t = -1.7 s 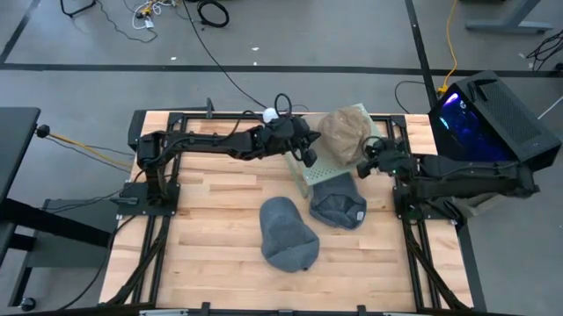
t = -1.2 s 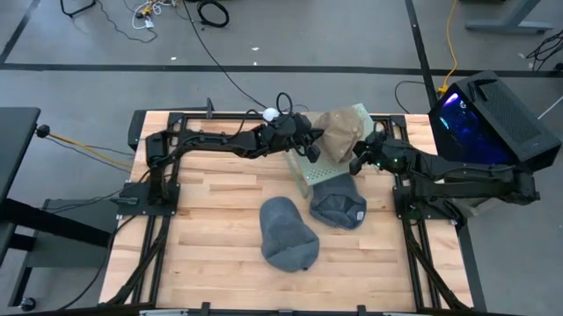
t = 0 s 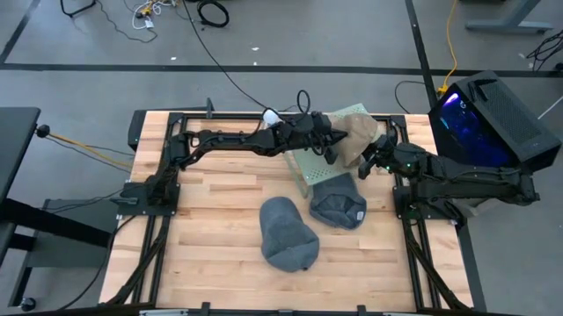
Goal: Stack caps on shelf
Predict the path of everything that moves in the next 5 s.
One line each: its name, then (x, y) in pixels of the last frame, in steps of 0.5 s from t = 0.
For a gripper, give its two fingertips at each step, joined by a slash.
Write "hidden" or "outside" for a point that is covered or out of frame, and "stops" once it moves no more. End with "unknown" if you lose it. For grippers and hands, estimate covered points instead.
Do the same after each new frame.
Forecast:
robot's left gripper: (346, 136)/(346, 136) (337, 139)/(337, 139) (314, 157)/(314, 157) (312, 150)/(312, 150) (312, 148)/(312, 148) (319, 147)/(319, 147) (326, 141)/(326, 141) (329, 140)/(329, 140) (328, 146)/(329, 146) (314, 197)/(314, 197) (290, 232)/(290, 232)
robot's right gripper: (354, 143)/(354, 143) (359, 149)/(359, 148) (360, 161)/(360, 160) (364, 168)/(364, 168) (355, 179)/(355, 179) (348, 183)/(348, 182) (345, 182)/(345, 182) (345, 182)/(345, 182) (345, 182)/(345, 182) (345, 195)/(345, 194) (345, 206)/(345, 206)

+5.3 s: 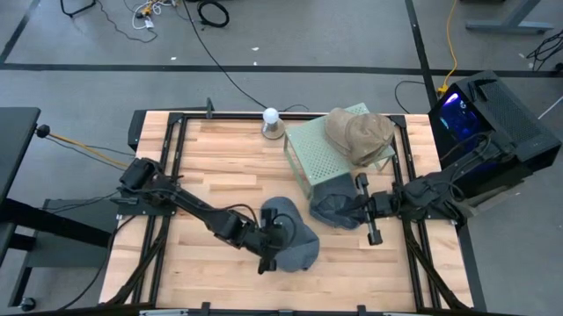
blue-gray cap: (288, 235) (288, 235) (288, 235) (288, 235) (288, 235) (288, 235) (288, 235) (286, 232) (283, 228) (281, 224) (280, 223)
robot's left gripper: (286, 238)/(286, 239) (292, 236)/(292, 248) (290, 244)/(290, 257) (291, 246)/(291, 248) (290, 240)/(290, 240) (293, 240)/(294, 250) (294, 242)/(294, 257) (293, 240)/(293, 248) (294, 240)/(295, 243) (284, 228)/(284, 231) (280, 219)/(281, 222)

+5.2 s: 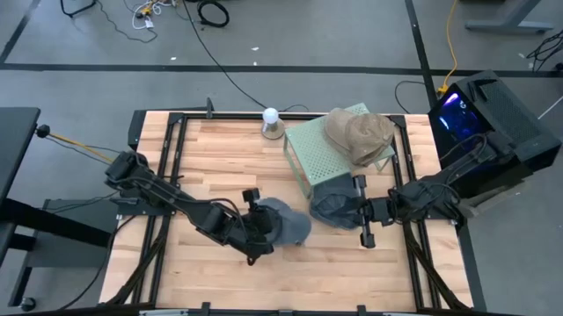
blue-gray cap: (280, 222) (284, 210) (294, 205) (299, 204) (299, 184) (299, 164) (301, 151) (304, 146) (308, 140) (311, 145) (311, 147)
robot's left gripper: (278, 211)/(279, 214) (275, 193)/(276, 197) (283, 187)/(285, 191) (286, 197)/(287, 201) (287, 180)/(289, 184) (289, 147)/(292, 151) (292, 137)/(294, 141) (295, 124)/(297, 128) (307, 127)/(309, 131) (314, 142)/(316, 147) (318, 147)/(320, 152)
robot's right gripper: (331, 215)/(331, 214) (321, 230)/(321, 230) (297, 228)/(297, 228) (298, 187)/(298, 187) (307, 201)/(308, 201) (315, 206)/(316, 206) (321, 204)/(321, 204) (335, 189)/(335, 189) (336, 188)/(336, 188) (335, 191)/(335, 191) (332, 198)/(332, 198)

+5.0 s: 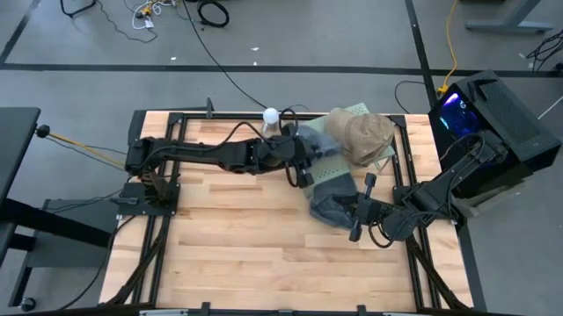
blue-gray cap: (311, 147) (312, 148) (310, 151) (308, 153) (303, 157) (294, 169) (283, 184) (280, 190) stops
robot's left gripper: (318, 147)/(320, 152) (319, 151)/(321, 156) (316, 154)/(318, 160) (316, 164)/(317, 168) (315, 169)/(316, 170) (302, 182)/(302, 182) (298, 204)/(298, 205) (298, 223)/(297, 231) (300, 213)/(301, 225) (294, 201)/(296, 210) (293, 211)/(294, 212)

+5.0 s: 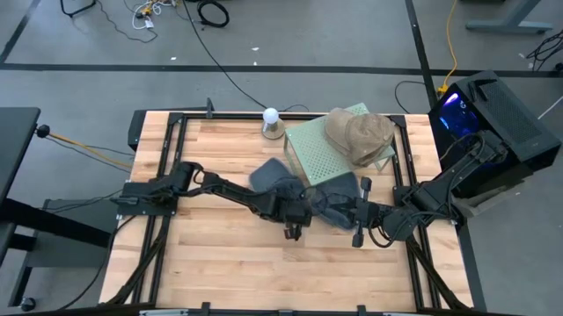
blue-gray cap: (280, 187) (293, 213) (305, 240) (307, 176) (315, 176) (321, 167) (319, 161) (316, 156) (315, 154) (315, 154) (310, 155)
robot's left gripper: (293, 211)/(294, 212) (298, 238)/(298, 238) (312, 219)/(312, 220) (319, 164)/(319, 164) (322, 154)/(322, 155) (325, 144)/(325, 144) (317, 139)/(318, 140) (315, 131)/(316, 132) (316, 131)/(316, 132) (313, 137)/(314, 141) (308, 126)/(312, 137)
robot's right gripper: (331, 207)/(331, 206) (331, 206)/(331, 206) (340, 197)/(340, 196) (341, 196)/(341, 196) (339, 199)/(339, 199) (335, 205)/(335, 204) (329, 201)/(329, 201) (312, 193)/(312, 193) (299, 184)/(299, 184) (299, 175)/(299, 175) (299, 175)/(299, 175)

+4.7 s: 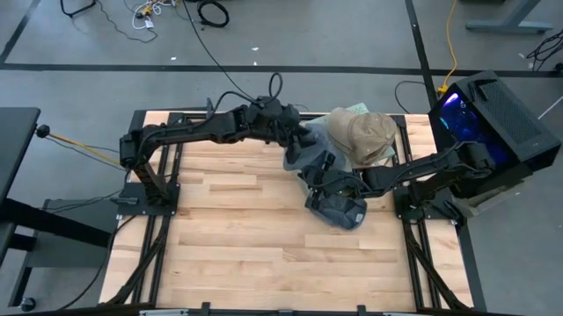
blue-gray cap: (315, 154) (306, 157) (303, 155) (303, 154) (303, 154) (304, 154) (307, 154) (309, 153) (309, 151) (310, 148) (310, 145)
robot's left gripper: (312, 135)/(315, 143) (306, 122)/(310, 133) (300, 125)/(304, 136) (267, 160)/(269, 174) (255, 163)/(259, 171) (272, 153)/(274, 157) (290, 150)/(291, 153) (294, 151)/(294, 154) (293, 142)/(294, 145) (292, 134)/(294, 137) (292, 133)/(294, 136)
robot's right gripper: (299, 175)/(299, 175) (299, 175)/(299, 175) (301, 172)/(301, 172) (301, 173)/(301, 173) (301, 174)/(301, 174) (301, 175)/(301, 175) (300, 175)/(301, 175) (298, 174)/(298, 174) (290, 181)/(290, 181) (284, 179)/(284, 179) (280, 164)/(280, 164)

